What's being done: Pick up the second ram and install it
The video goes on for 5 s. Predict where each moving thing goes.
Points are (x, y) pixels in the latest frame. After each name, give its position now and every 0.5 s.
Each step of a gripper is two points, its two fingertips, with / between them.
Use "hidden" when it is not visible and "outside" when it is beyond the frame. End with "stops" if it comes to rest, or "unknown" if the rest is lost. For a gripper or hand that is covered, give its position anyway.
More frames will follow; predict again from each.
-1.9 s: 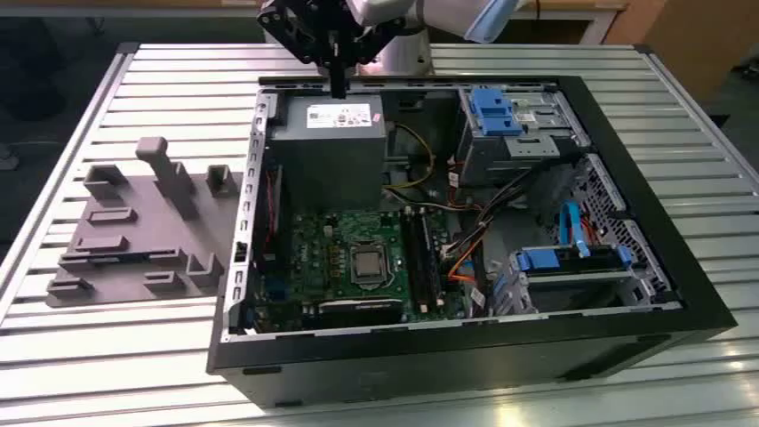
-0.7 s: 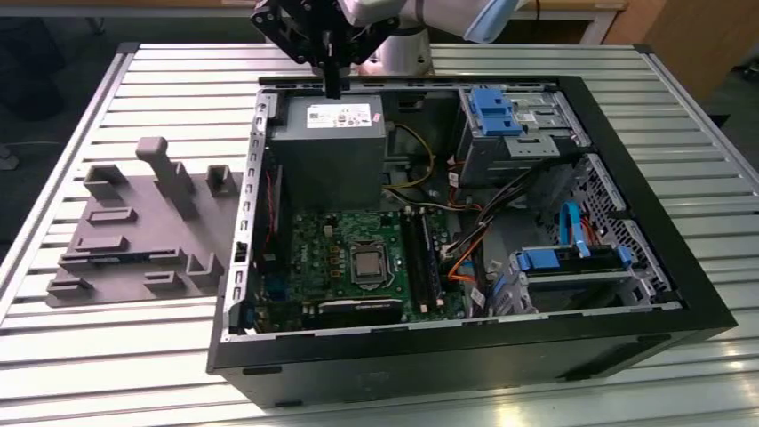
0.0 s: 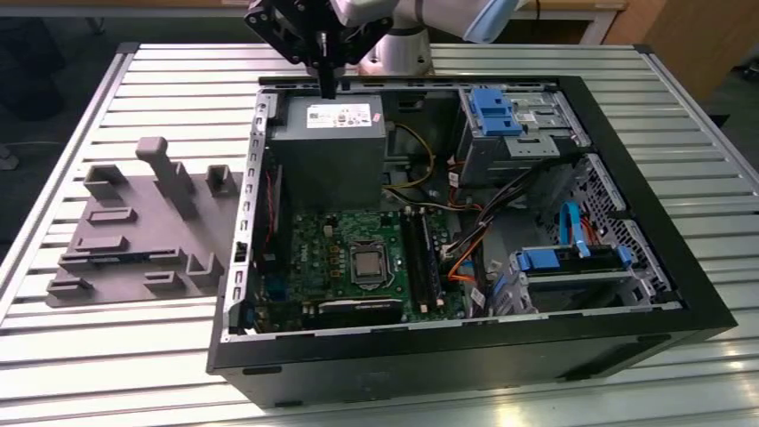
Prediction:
gripper: (331, 98)/(330, 98) (327, 98)/(327, 98) (324, 98)/(323, 98) (321, 98)/(321, 98) (319, 99)/(319, 99) (317, 99)/(317, 99) (315, 99)/(314, 99) (312, 99)/(312, 99) (310, 100)/(310, 100) stops

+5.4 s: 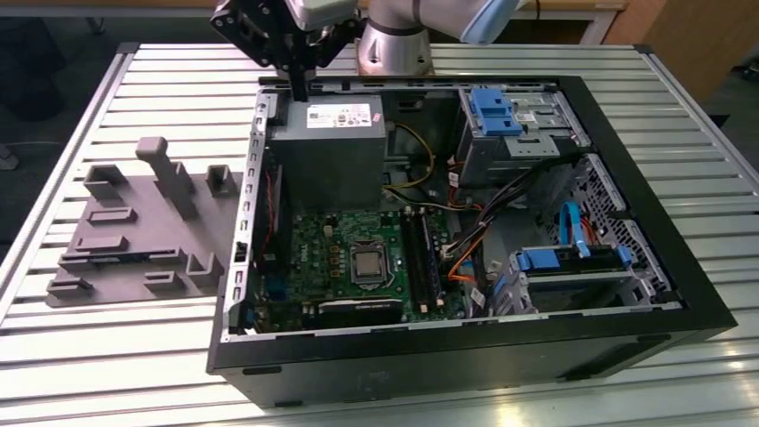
gripper: (304, 100)/(304, 100) (302, 101)/(301, 101) (299, 101)/(299, 101) (297, 101)/(296, 101) (295, 101)/(294, 101) (292, 102)/(292, 102) (290, 102)/(290, 102) (288, 102)/(288, 102) stops

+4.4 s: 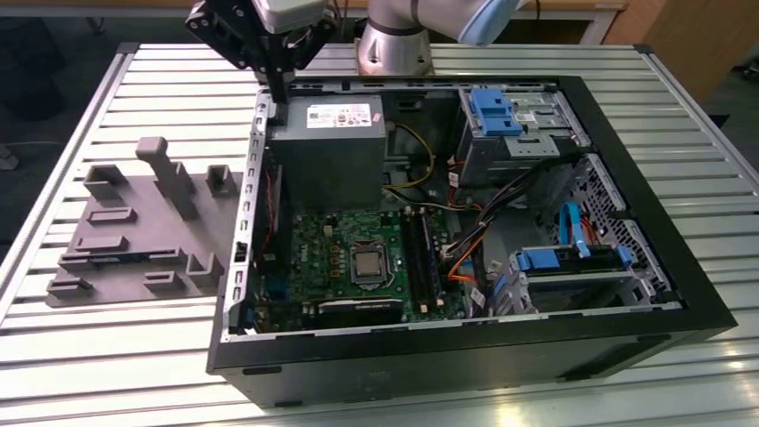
gripper: (284, 102)/(284, 102) (282, 103)/(282, 103) (281, 103)/(280, 103) (278, 103)/(277, 103) (276, 103)/(275, 103) (274, 103)/(274, 103) (273, 103)/(272, 103) (270, 104)/(270, 104) (268, 104)/(267, 104) stops

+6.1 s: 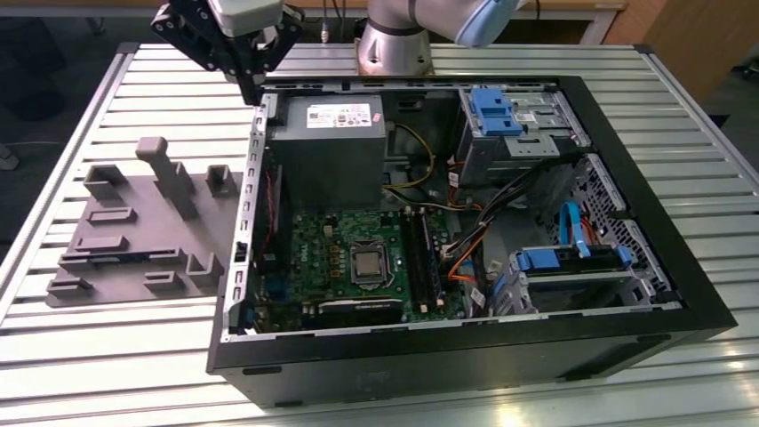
gripper: (258, 104)/(257, 104) (255, 104)/(255, 104) (253, 105)/(252, 105) (250, 105)/(250, 105) (248, 105)/(247, 105) (246, 105)/(245, 105) (243, 105)/(243, 105) (240, 105)/(240, 105) (236, 105)/(235, 105) (230, 106)/(230, 106) (225, 106)/(224, 106)

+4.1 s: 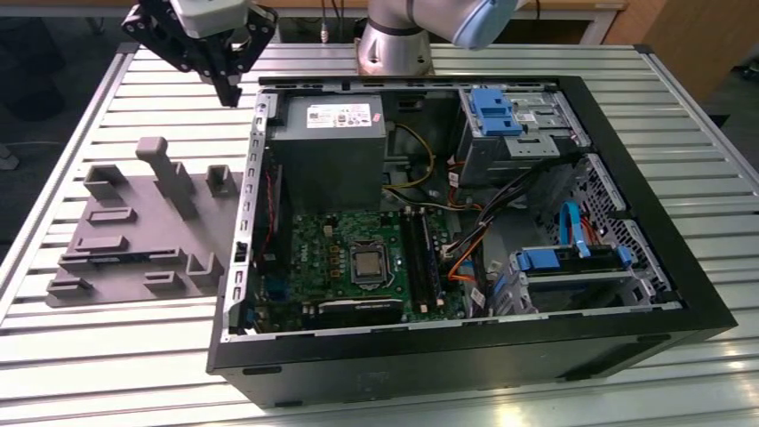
gripper: (235, 105)/(234, 105) (229, 106)/(229, 106) (224, 106)/(223, 106) (219, 106)/(218, 106) (215, 106)/(214, 106) (211, 107)/(211, 107) (207, 107)/(207, 107) (203, 107)/(202, 107) (199, 107)/(198, 107) stops

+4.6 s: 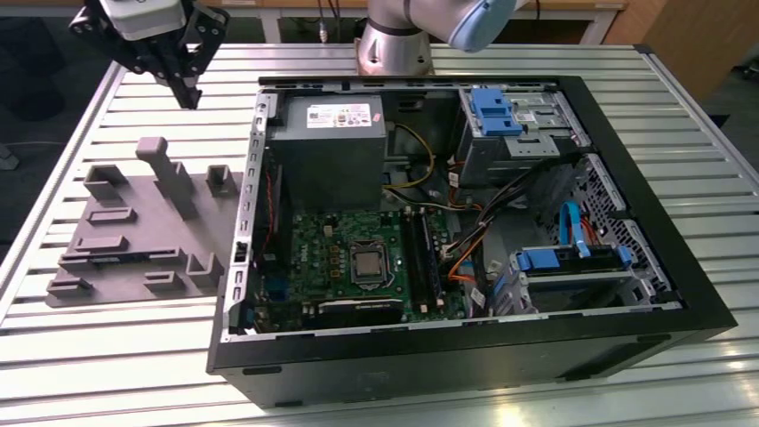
gripper: (195, 107)/(194, 107) (194, 107)/(193, 107) (191, 107)/(191, 107) (188, 107)/(188, 107) (186, 107)/(185, 107) (183, 107)/(182, 107) (180, 108)/(179, 108) stops

